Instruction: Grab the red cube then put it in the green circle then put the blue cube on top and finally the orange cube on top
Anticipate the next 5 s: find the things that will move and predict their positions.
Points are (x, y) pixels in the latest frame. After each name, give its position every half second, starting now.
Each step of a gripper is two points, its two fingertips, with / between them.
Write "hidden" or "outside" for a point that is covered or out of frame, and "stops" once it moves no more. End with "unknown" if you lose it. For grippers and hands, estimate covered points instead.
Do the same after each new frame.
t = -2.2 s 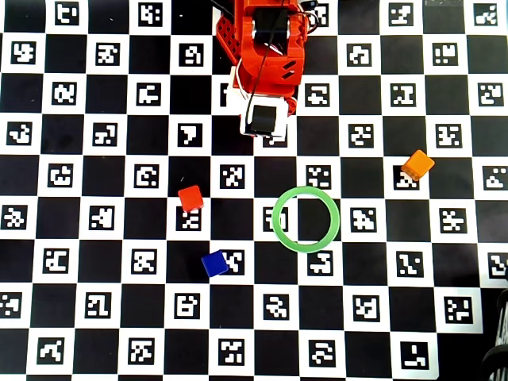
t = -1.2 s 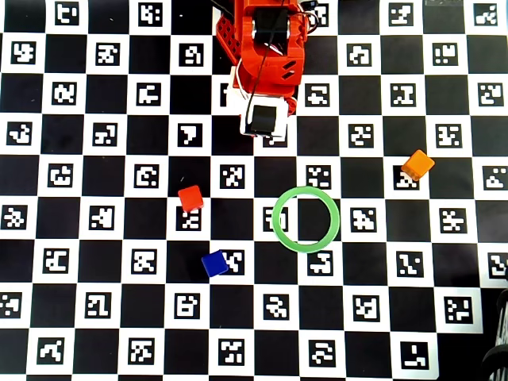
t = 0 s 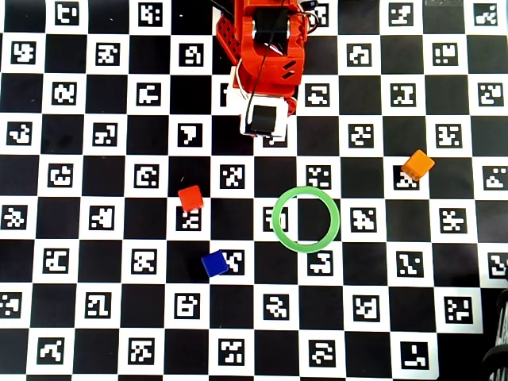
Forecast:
red robot gripper: (261, 130)/(267, 131) (265, 130)/(271, 131) (263, 131)/(268, 134) (259, 134)/(264, 139) (230, 155)/(230, 172) (202, 176)/(197, 210) (191, 183)/(186, 227) (191, 183)/(188, 230) (191, 186)/(191, 234) (189, 188)/(199, 237) (189, 188)/(197, 222)

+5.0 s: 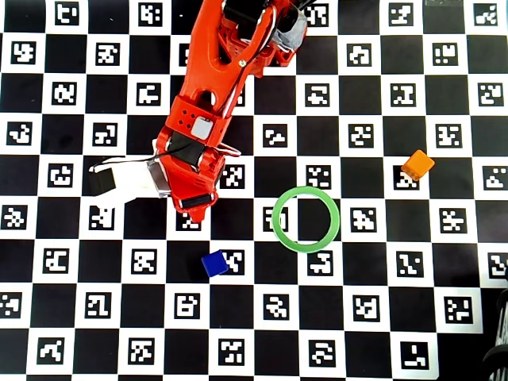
red robot gripper: (189, 188)/(197, 222) (189, 186)/(195, 209) (215, 187)/(218, 209) (256, 190)/(257, 214) (313, 205)/(314, 230) (311, 212)/(312, 235) (307, 210)/(306, 233) (306, 209)/(305, 231) (306, 208)/(305, 230) (306, 208)/(305, 236) (306, 206)/(304, 242)

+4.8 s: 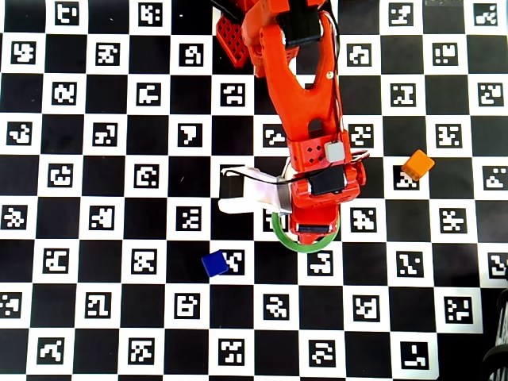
red robot gripper: (306, 208)/(306, 242) (306, 204)/(302, 242) (293, 214)/(283, 266) (264, 230)/(257, 284) (236, 245)/(230, 301) (217, 255)/(215, 314) (215, 255)/(218, 316) (212, 252)/(223, 313) (212, 252)/(223, 300) (213, 251)/(220, 278) (230, 248)/(234, 272)

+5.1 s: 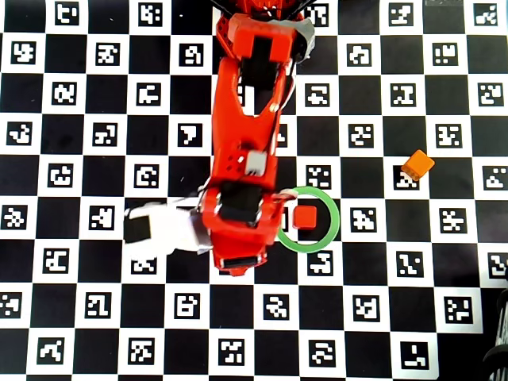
red robot gripper: (234, 248)/(238, 272) (295, 226)/(291, 251) (311, 205)/(306, 229) (308, 205)/(303, 230) (309, 207)/(304, 232) (309, 205)/(305, 230) (310, 204)/(306, 232) (313, 204)/(308, 240) (328, 203)/(326, 248) (401, 177)/(423, 220) (425, 162)/(456, 198)

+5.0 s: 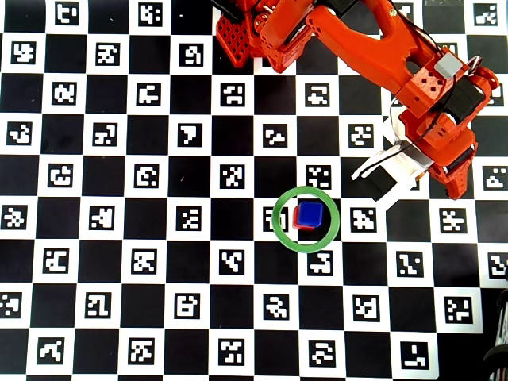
red robot gripper: (425, 162)/(456, 198) (409, 159)/(438, 195) (409, 158)/(443, 196) (410, 157)/(447, 197) (410, 156)/(442, 192) (413, 156)/(428, 175) (395, 188)/(406, 209) (328, 204)/(328, 229) (317, 205)/(314, 231) stops

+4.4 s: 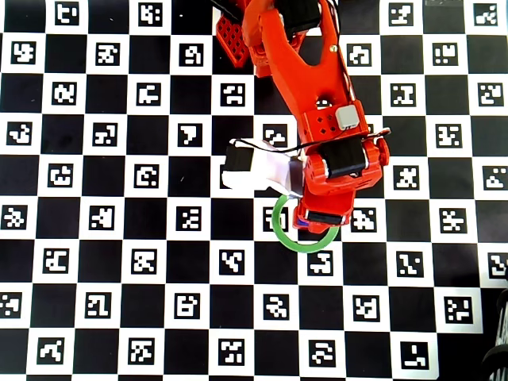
red robot gripper: (319, 202)/(315, 229) (318, 202)/(314, 228) (316, 201)/(312, 227) (316, 201)/(312, 227) (317, 198)/(310, 247) (287, 179)/(283, 238) (236, 168)/(241, 178) (240, 161)/(247, 164) (252, 145)/(258, 146) (260, 139)/(267, 141) (261, 139)/(268, 141)

